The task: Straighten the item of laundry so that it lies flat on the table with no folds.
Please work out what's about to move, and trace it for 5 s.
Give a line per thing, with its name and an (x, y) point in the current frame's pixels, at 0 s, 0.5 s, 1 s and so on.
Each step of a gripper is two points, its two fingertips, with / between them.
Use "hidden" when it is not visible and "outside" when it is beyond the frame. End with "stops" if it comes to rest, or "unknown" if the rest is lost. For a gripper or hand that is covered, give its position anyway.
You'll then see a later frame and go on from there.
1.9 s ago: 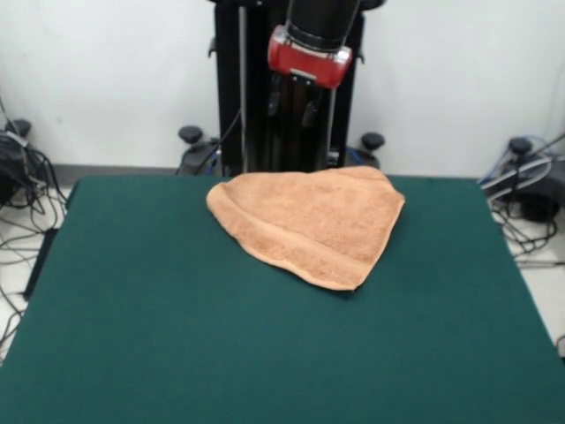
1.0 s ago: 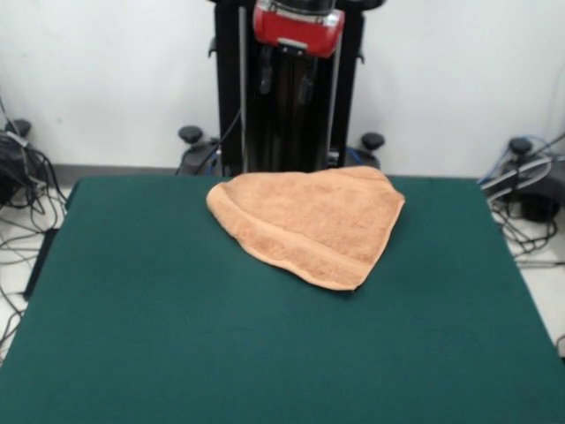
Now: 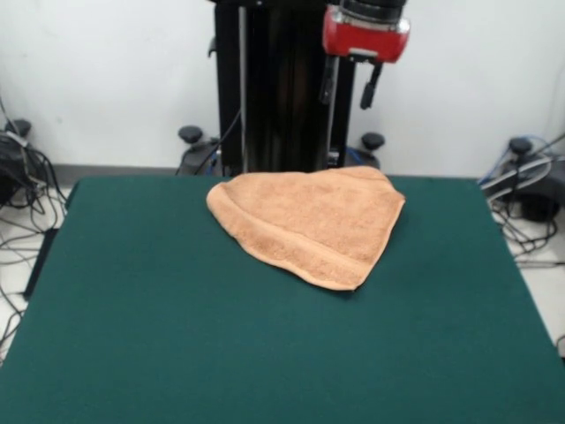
gripper: (362, 107)/(333, 104) (352, 124)/(324, 120) (350, 130)/(323, 126) (347, 132)/(321, 129) (343, 153)/(317, 149) (353, 197)/(326, 194) (372, 215)/(347, 213) (368, 223)/(343, 221) (355, 231)/(331, 229) (351, 235)/(327, 232) (358, 241)/(333, 238)

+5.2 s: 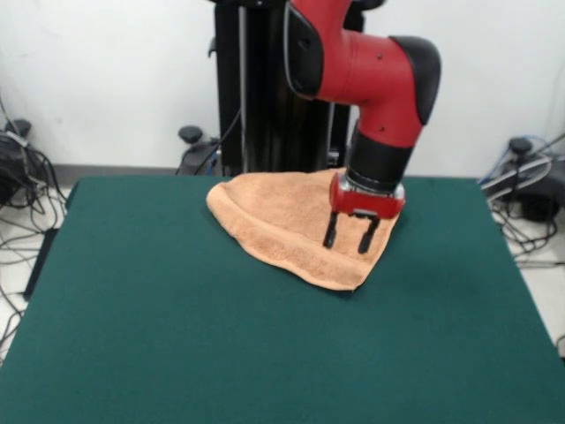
gripper: (360, 253)/(335, 250) (362, 284)/(336, 281) (360, 296)/(335, 293) (362, 296)/(337, 294) (363, 296)/(338, 292) (350, 279)/(325, 272) (341, 264)/(317, 255) (340, 266)/(317, 255) (353, 262)/(331, 251) (352, 259)/(331, 247) (347, 259)/(326, 247)

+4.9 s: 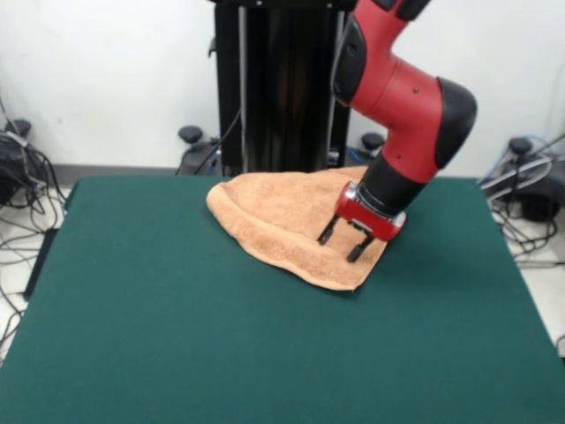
gripper: (347, 260)/(326, 247) (356, 259)/(335, 246) (364, 261)/(342, 248) (351, 275)/(330, 262) (350, 276)/(329, 262) (351, 276)/(329, 262) (352, 276)/(331, 262) (354, 279)/(332, 265) (355, 282)/(333, 268) (356, 285)/(334, 271) (359, 293)/(337, 279)

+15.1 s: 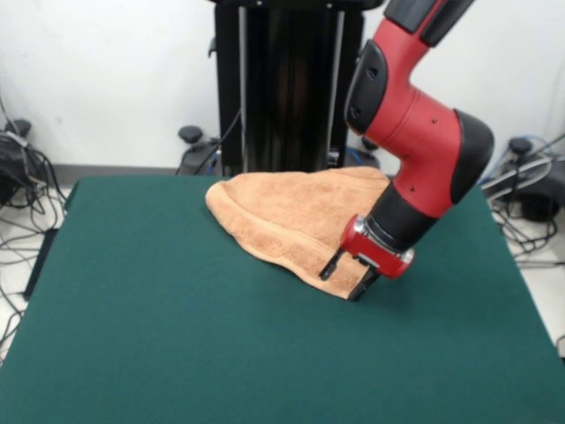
gripper: (350, 297)/(327, 283) (350, 297)/(327, 284) (350, 297)/(330, 284) (336, 290)/(336, 290) (336, 290)/(336, 290) (330, 289)/(330, 289) (310, 292)/(310, 292) (307, 300)/(307, 300) (317, 307)/(317, 307) (323, 307)/(323, 307) (335, 304)/(335, 304)

